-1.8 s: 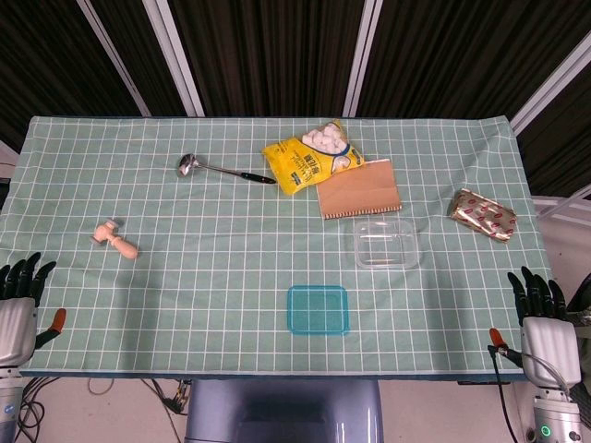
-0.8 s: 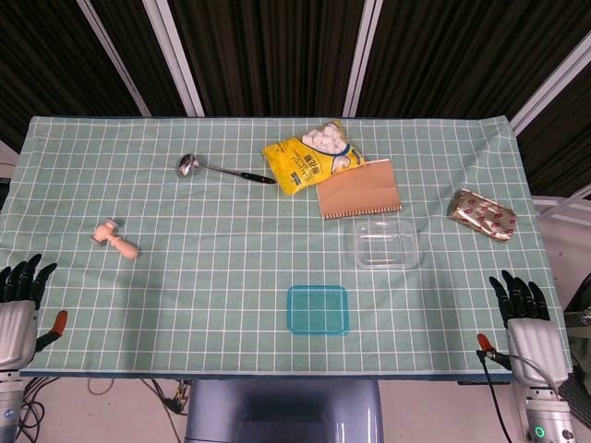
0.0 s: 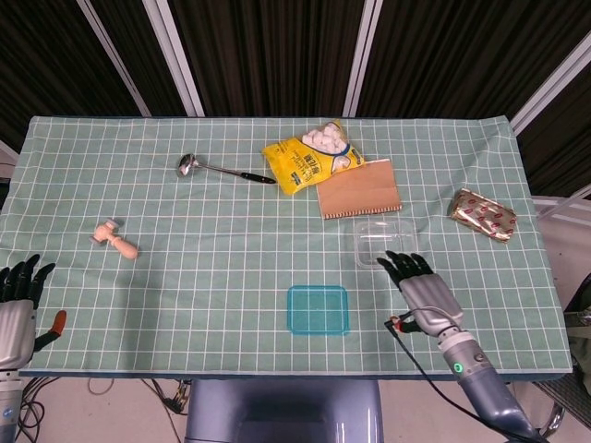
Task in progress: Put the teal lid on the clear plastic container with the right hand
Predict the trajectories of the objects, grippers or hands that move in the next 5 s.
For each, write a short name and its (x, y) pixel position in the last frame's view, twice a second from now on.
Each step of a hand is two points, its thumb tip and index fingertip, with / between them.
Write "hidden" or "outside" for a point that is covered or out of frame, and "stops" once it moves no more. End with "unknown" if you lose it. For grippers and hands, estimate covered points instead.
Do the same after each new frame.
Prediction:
right robot hand: (392, 318)/(378, 258) (343, 321)/(330, 266) (335, 332)/(320, 276) (329, 339)/(314, 283) (324, 338)/(311, 283) (320, 337)/(309, 282) stops

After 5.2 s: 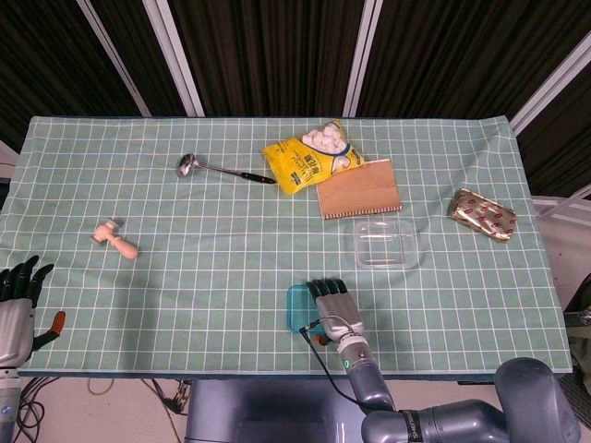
teal lid: (318, 309) (318, 308) (316, 306) (318, 302) (327, 287) (365, 246) (412, 225) (406, 229) (392, 238) (386, 241) (381, 241)
left robot hand: (62, 312)/(53, 265) (62, 313)/(53, 266) (62, 313)/(53, 266) (62, 313)/(54, 266) (62, 313)/(53, 266) (58, 310)/(48, 263) (54, 307)/(43, 260) stops
right robot hand: (318, 337)/(307, 282) (317, 336)/(307, 281) (317, 334)/(307, 279) (317, 330)/(307, 275) (327, 318)/(318, 259) (366, 279)/(359, 218) (413, 254)/(403, 197) (410, 255)/(397, 200) (398, 264)/(384, 210) (389, 267)/(374, 214) (386, 268)/(370, 215)

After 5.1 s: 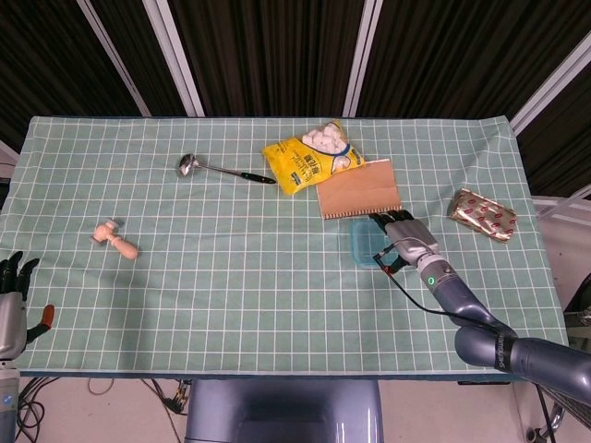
right robot hand: (385, 268)/(369, 215) (384, 267)/(369, 215) (386, 267)/(371, 215) (389, 267)/(373, 216) (392, 266)/(376, 217) (398, 266)/(382, 215) (395, 238)/(386, 205) (396, 215)/(392, 201) (399, 215)/(396, 208) (403, 221)/(402, 215) (407, 225)/(405, 219)

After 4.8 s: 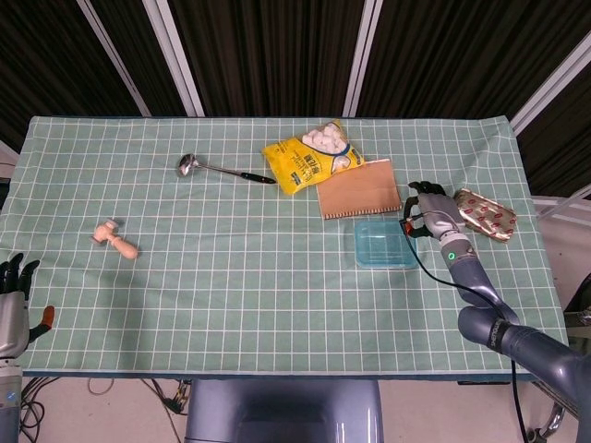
right robot hand: (407, 224)/(405, 218) (406, 227)/(404, 221) (405, 230)/(404, 224) (406, 233)/(405, 228) (400, 235)/(399, 231) (406, 227)/(406, 223) (390, 255)/(389, 250) (367, 258)/(366, 254) (367, 264)/(365, 259) stops

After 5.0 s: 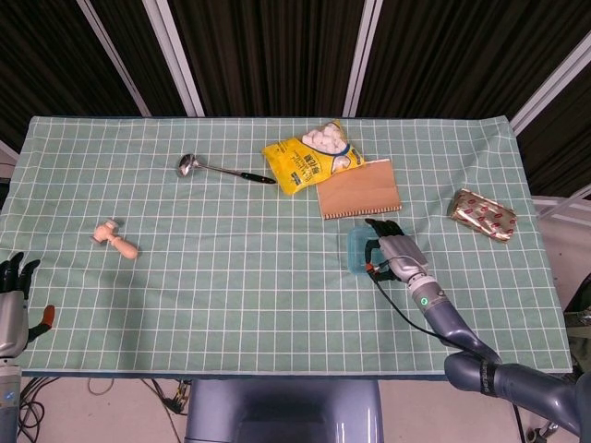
right robot hand: (368, 265)/(368, 260) (385, 252)/(384, 248) (399, 258)/(399, 253) (392, 261)/(391, 257) (397, 263)/(397, 258) stops

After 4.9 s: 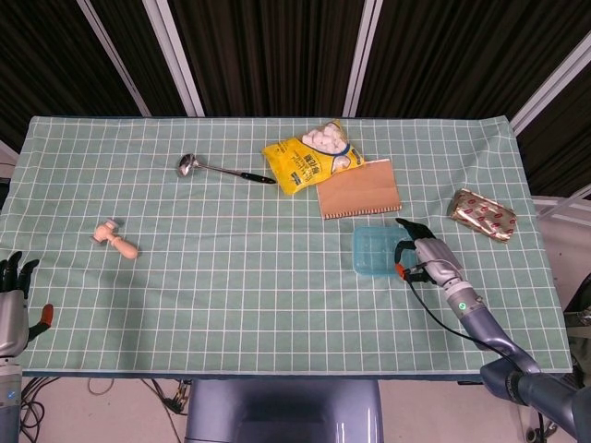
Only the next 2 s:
right robot hand: (397, 265)/(397, 260) (398, 265)/(398, 261) (394, 260)/(394, 256) (394, 254)/(392, 241) (403, 244)/(398, 198)

